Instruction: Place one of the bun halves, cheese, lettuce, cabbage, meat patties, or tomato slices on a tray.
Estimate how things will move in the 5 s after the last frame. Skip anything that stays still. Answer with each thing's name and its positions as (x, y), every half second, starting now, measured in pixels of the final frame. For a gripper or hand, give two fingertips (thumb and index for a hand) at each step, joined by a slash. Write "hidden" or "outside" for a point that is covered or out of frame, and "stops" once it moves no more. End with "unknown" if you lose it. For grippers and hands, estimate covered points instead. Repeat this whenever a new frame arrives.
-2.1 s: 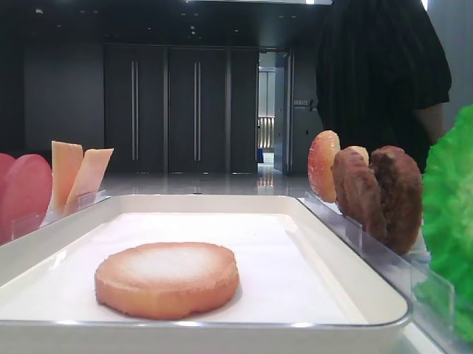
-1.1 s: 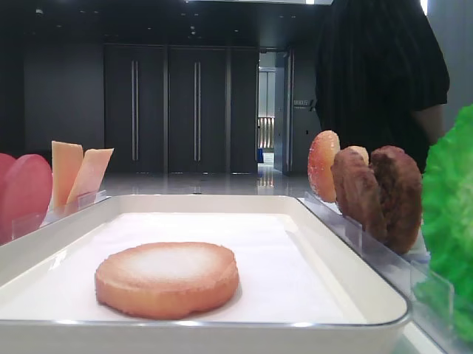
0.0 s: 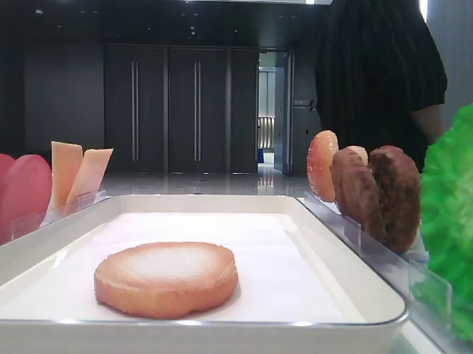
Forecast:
green lettuce leaf: (469, 204) (469, 204) (469, 204) (469, 204) (469, 204) (467, 188) (455, 155) (409, 68) (244, 23) (176, 58) (127, 107)
robot's right gripper: outside outside outside (441, 86)/outside (447, 135)/outside outside outside outside outside outside (119, 14)/(123, 18)

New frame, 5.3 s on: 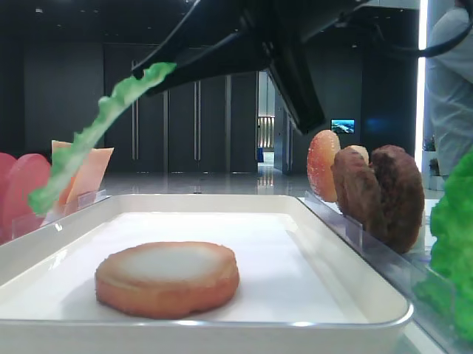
green lettuce leaf: (99, 135) (113, 165) (128, 195) (137, 213) (141, 219) (148, 227) (161, 236) (166, 241) (171, 257) stops
robot's right gripper: (129, 82)/(132, 86) (162, 134)/(165, 138) (163, 161)/(166, 164) (167, 165)/(169, 169) (174, 174)/(177, 177) (180, 181)/(183, 184) (197, 201)/(200, 203) (205, 209)/(210, 213) (202, 208)/(246, 242) (235, 172)/(282, 203) (258, 121)/(307, 152)

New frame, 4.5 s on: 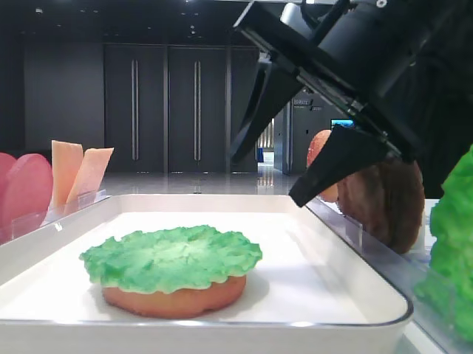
brown meat patty: (365, 199) (356, 205) stops
human hand: outside (472, 132)/(472, 145) (466, 124)/(472, 138) (467, 137)/(472, 150) (469, 131)/(472, 146) (469, 132)/(469, 146) (469, 134)/(468, 147) (467, 134)/(468, 148) (465, 135)/(468, 148) (463, 138)/(471, 145) (463, 140)/(472, 144)
robot's right gripper: (234, 174)/(281, 205) (255, 120)/(304, 152) (322, 87)/(372, 106) (419, 67)/(470, 67) outside outside outside outside outside outside outside

